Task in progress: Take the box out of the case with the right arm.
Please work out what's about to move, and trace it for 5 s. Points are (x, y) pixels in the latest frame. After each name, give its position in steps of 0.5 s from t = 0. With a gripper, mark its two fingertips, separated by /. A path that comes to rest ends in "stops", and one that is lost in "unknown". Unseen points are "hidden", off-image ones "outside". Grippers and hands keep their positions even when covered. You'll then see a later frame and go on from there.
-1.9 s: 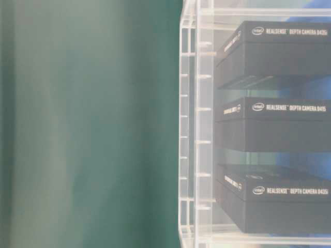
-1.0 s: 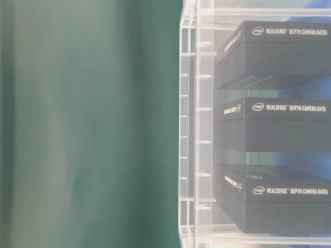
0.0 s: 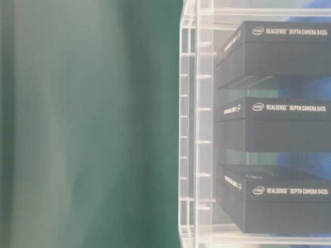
robot's right gripper: outside outside outside outside outside outside outside outside outside (135, 117)/(138, 55) (149, 165)/(154, 101)

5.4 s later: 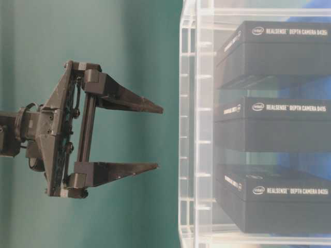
black RealSense D415 box: (276, 125) (276, 125) (276, 125) (276, 125) (276, 125) (276, 125) (276, 125) (271, 123) (263, 119) (223, 120) (138, 125)
robot's right gripper: (151, 170)/(157, 106) (153, 169)/(158, 106) (152, 169)/(158, 106) (152, 170)/(158, 106) (183, 161)/(186, 98) (235, 161)/(238, 98) (247, 163)/(250, 100) (248, 151)/(250, 106) (248, 146)/(249, 101) (198, 143)/(196, 98) (118, 144)/(119, 98)

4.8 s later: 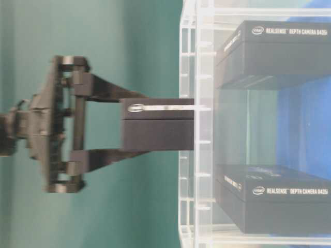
black RealSense D415 box: (167, 125) (128, 121) (112, 115) (111, 115) (110, 114) (88, 112) (52, 88) (75, 99) (217, 115) (305, 116) (318, 117)
robot's right gripper: (147, 144)/(146, 99) (98, 135)/(98, 90) (99, 135)/(98, 90) (98, 135)/(97, 89) (98, 135)/(97, 89) (85, 142)/(84, 84) (51, 137)/(55, 49) (62, 144)/(66, 59) (165, 180)/(166, 89) (308, 165)/(306, 78) outside

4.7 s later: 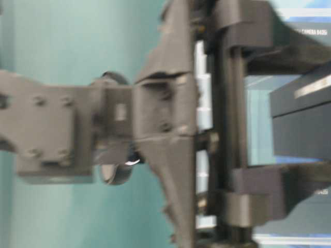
black RealSense D415 box: (317, 115) (318, 119) (320, 123) stops
robot's right gripper: outside outside outside (187, 160)/(191, 50) (187, 108)/(187, 2) outside outside outside outside outside outside

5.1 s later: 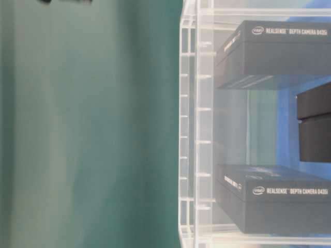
robot's right gripper: outside (149, 87)/(155, 27) (159, 194)/(170, 132) (170, 228)/(187, 166) (172, 227)/(189, 166) (173, 225)/(188, 164) (173, 225)/(188, 164) (173, 225)/(189, 164) (173, 225)/(188, 164) (189, 225)/(202, 164) (224, 223)/(232, 163)

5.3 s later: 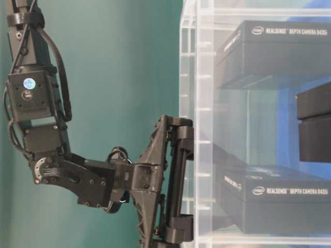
black RealSense D435i box: (277, 198) (277, 198) (278, 198) (278, 198) (246, 197) (153, 188) (107, 185) (101, 184) stops
robot's right gripper: (231, 223)/(238, 163) (237, 222)/(243, 162) (241, 217)/(247, 170) (241, 217)/(247, 170) (219, 213)/(223, 165) (127, 206)/(133, 158) (82, 203)/(91, 154) stops

